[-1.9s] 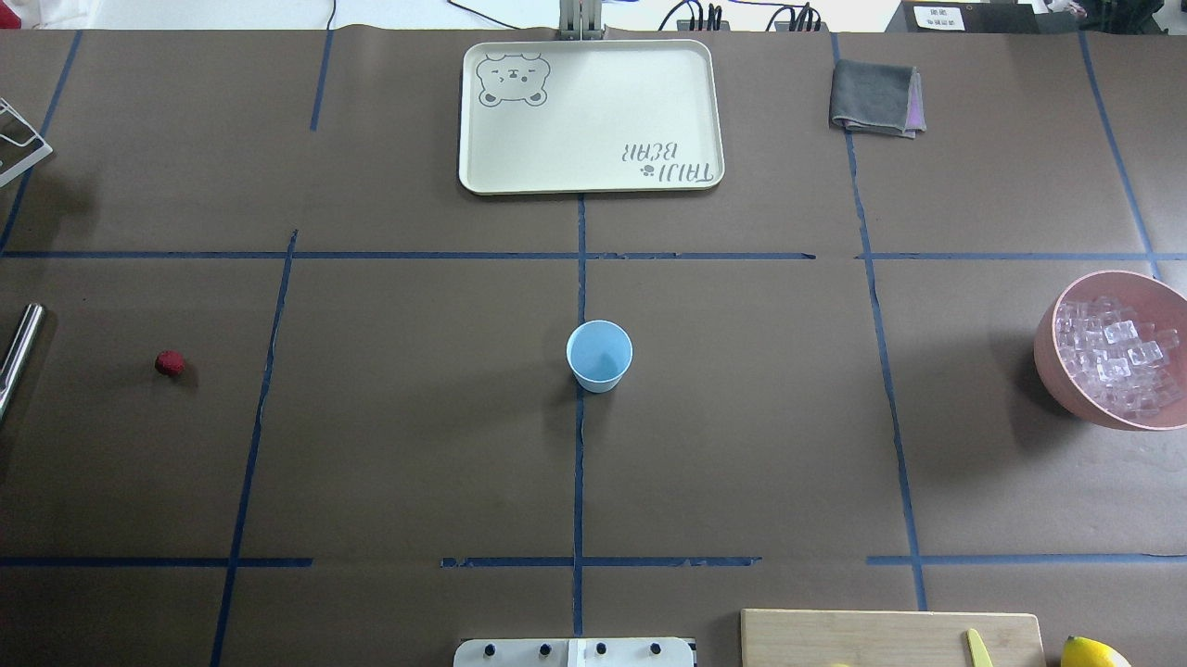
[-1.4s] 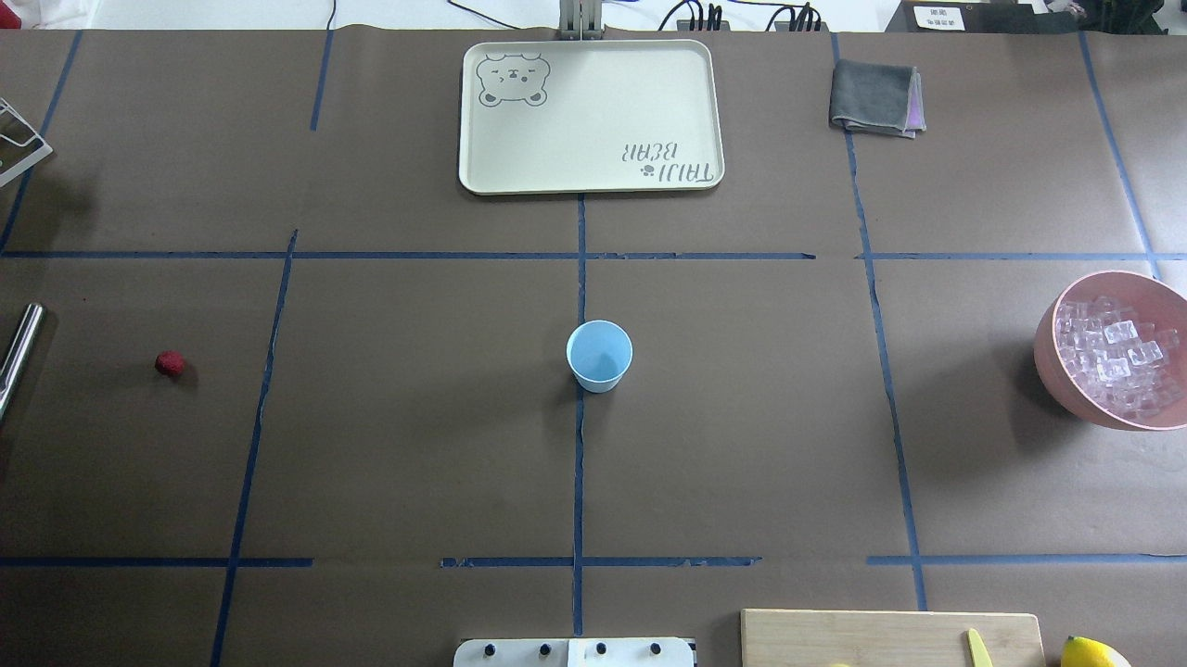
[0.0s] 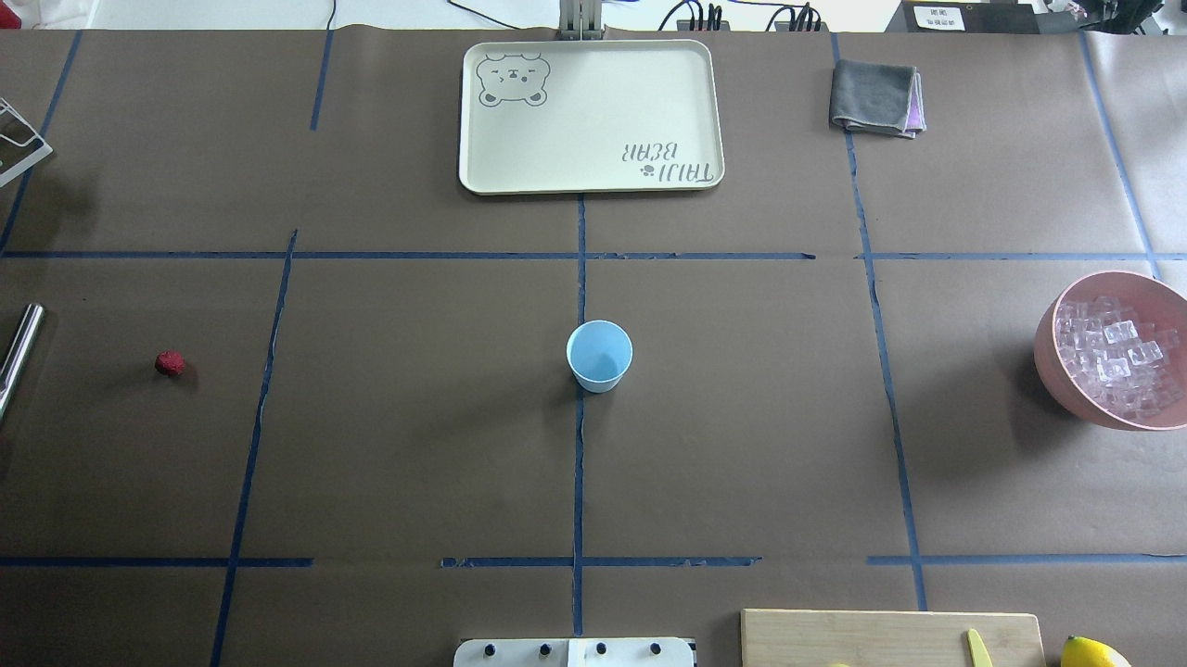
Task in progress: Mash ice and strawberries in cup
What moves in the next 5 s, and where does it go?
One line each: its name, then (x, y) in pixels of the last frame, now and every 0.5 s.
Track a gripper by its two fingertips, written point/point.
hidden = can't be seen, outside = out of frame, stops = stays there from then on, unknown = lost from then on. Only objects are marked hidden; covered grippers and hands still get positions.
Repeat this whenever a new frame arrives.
clear ice cube: (1090, 367) (1090, 367) (1090, 367) (1090, 367) (1090, 367) (1090, 367) (1090, 367) (1090, 367) (1089, 361) (1082, 336) (1076, 310)
robot's right gripper: outside outside (1166, 282)/outside (1135, 330)/outside (1115, 356)/(1164, 355) (1092, 361)/(1137, 360) (1087, 361)/(1132, 359) (1084, 369)/(1129, 367) (1083, 375)/(1125, 373) (1093, 373)/(1109, 372) (1129, 352)/(1146, 351)

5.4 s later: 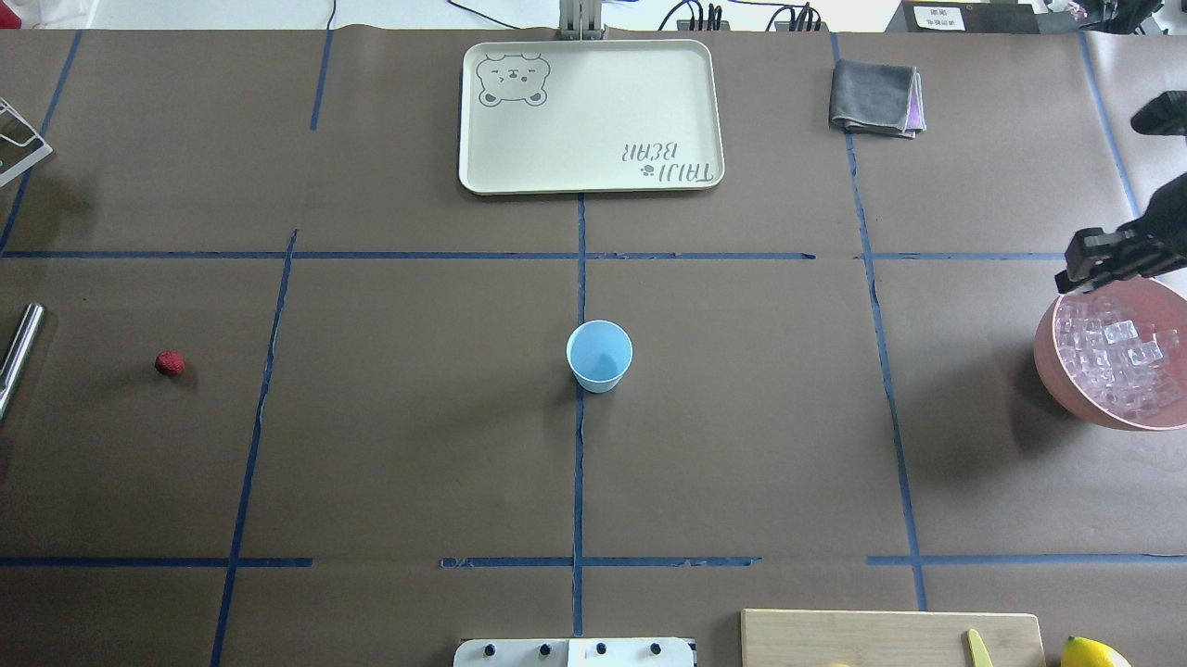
clear ice cube: (1070, 289) (823, 279) (731, 297) (657, 319) (591, 341) (590, 356) stops
robot's right gripper: (1055, 291)/(1074, 290) (820, 273)/(840, 274) (618, 316)/(637, 318) (582, 337)/(600, 339) (578, 340)/(599, 341) (565, 337)/(617, 342) (552, 330)/(628, 336) (664, 289)/(746, 296) (888, 274)/(976, 272) (1074, 289)/(1156, 277) (1119, 324)/outside

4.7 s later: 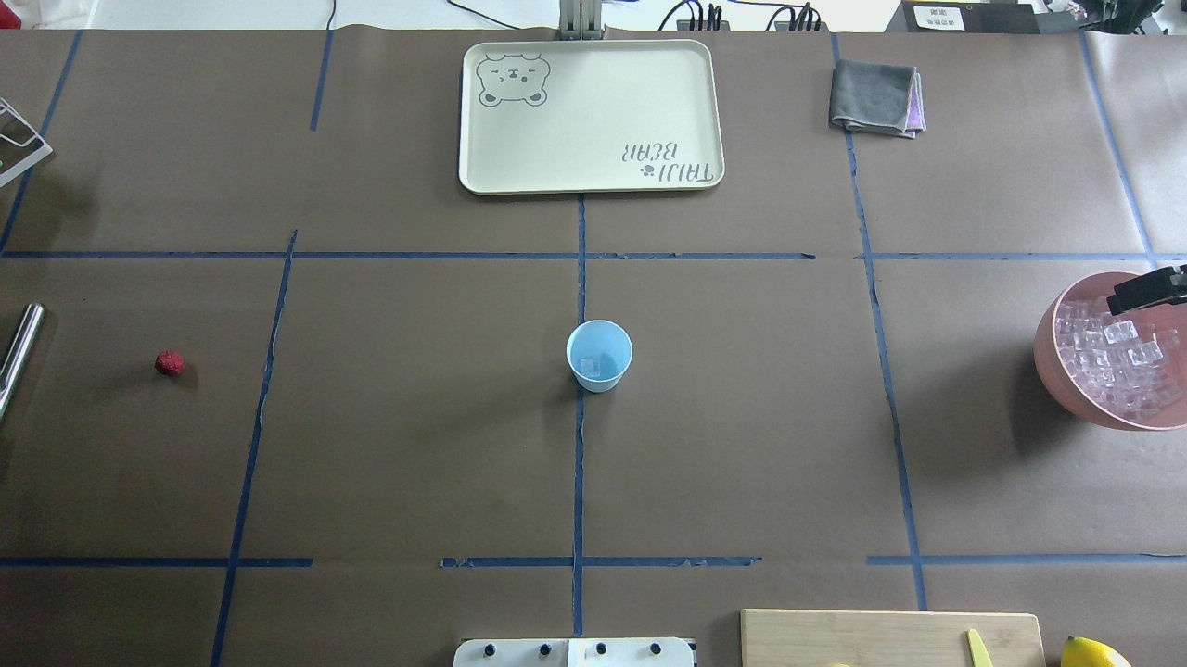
clear ice cube: (1144, 352) (1144, 352) (1144, 352) (1144, 352) (1144, 352) (1144, 352) (1145, 353) (1125, 330) (1091, 286) (909, 272) (714, 307)
robot's right gripper: (1105, 306)/(1183, 293) (1121, 331)/outside (1111, 347)/(1179, 337) (1113, 358)/(1166, 350) (1113, 361)/(1164, 353) (1115, 363)/(1162, 355) (1128, 361)/(1145, 358) (1147, 362)/(1165, 358) (1084, 295)/(1104, 291) (891, 275)/(911, 274) (688, 314)/(706, 316)

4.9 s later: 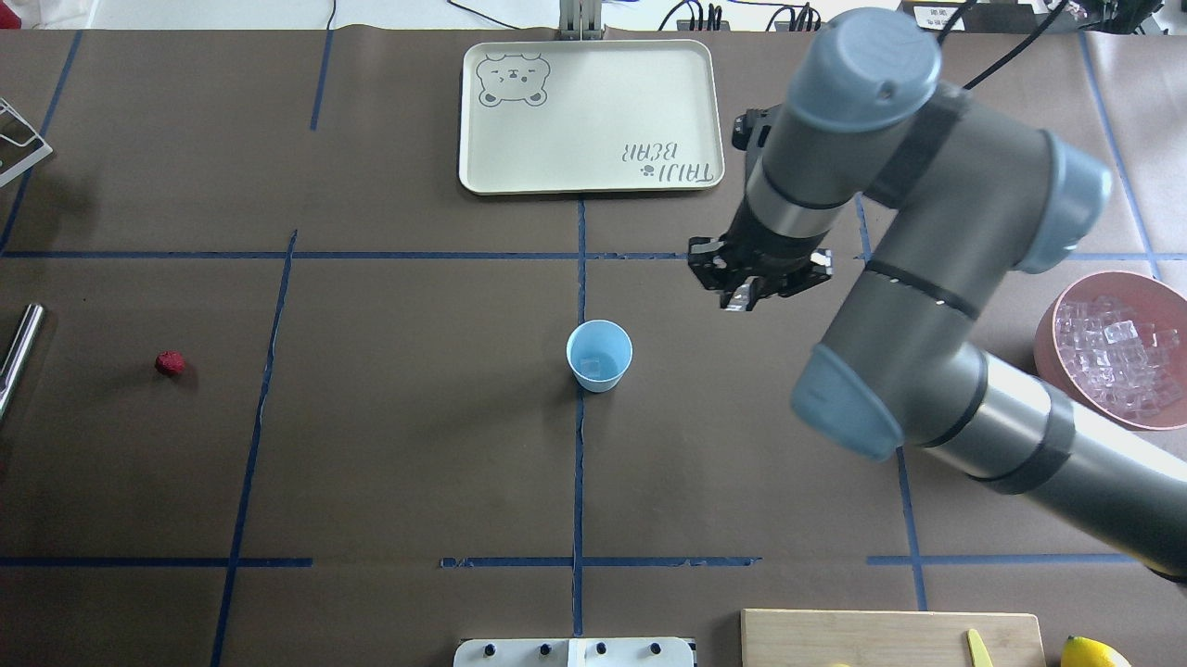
clear ice cube: (740, 298) (642, 332) (610, 345) (608, 346) (608, 348) (606, 359) stops
robot's right gripper: (731, 302)/(750, 304) (627, 338)/(645, 340) (599, 346)/(617, 348) (597, 347)/(615, 349) (589, 345)/(616, 348) (563, 337)/(639, 346) (565, 313)/(643, 324) (712, 261)/(794, 273) (957, 259)/(1042, 260) (1074, 306)/(1151, 300) (1089, 329)/(1162, 325)

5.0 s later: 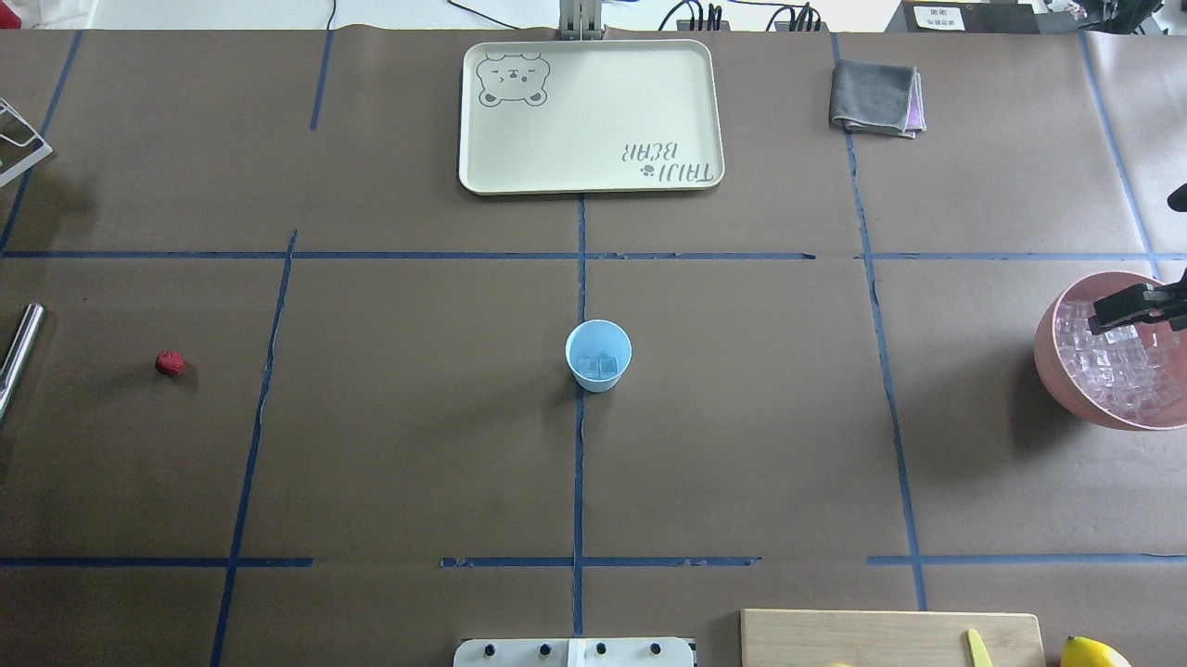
clear ice cube: (1120, 332) (1120, 332) (1120, 332) (1119, 332) (1117, 332) (1034, 307) (935, 278) (831, 253) (654, 300) (591, 333) (591, 340)
robot's right gripper: (1089, 329)/(1162, 326) (1083, 328)/(1154, 325) (1084, 329)/(1148, 327) (1087, 330)/(1135, 328) (1092, 329)/(1121, 328) (1096, 320)/(1113, 320) (1066, 260)/(1084, 260) (819, 249)/(839, 251) (608, 296)/(626, 300) (579, 327)/(596, 331) (581, 333)/(599, 336)

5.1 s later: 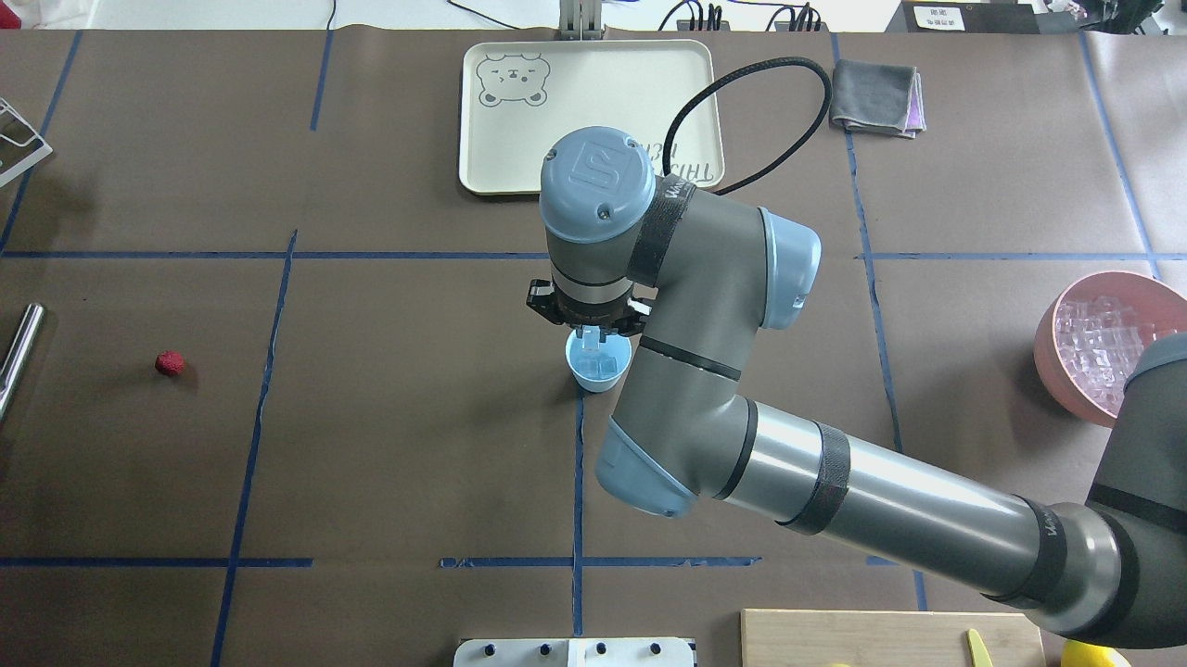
robot's left gripper: outside outside outside outside outside (33, 261)/(107, 262) (95, 285)/(167, 286) (128, 312)/(194, 308) (132, 345)/(199, 341) (133, 358)/(200, 354) (142, 359)/(202, 356)
robot's right gripper: (580, 332)/(600, 336) (563, 326)/(618, 336) (558, 312)/(632, 326) (651, 246)/(730, 262) (829, 182)/(916, 178) (1062, 135)/(1145, 122) (1172, 175)/outside outside stops

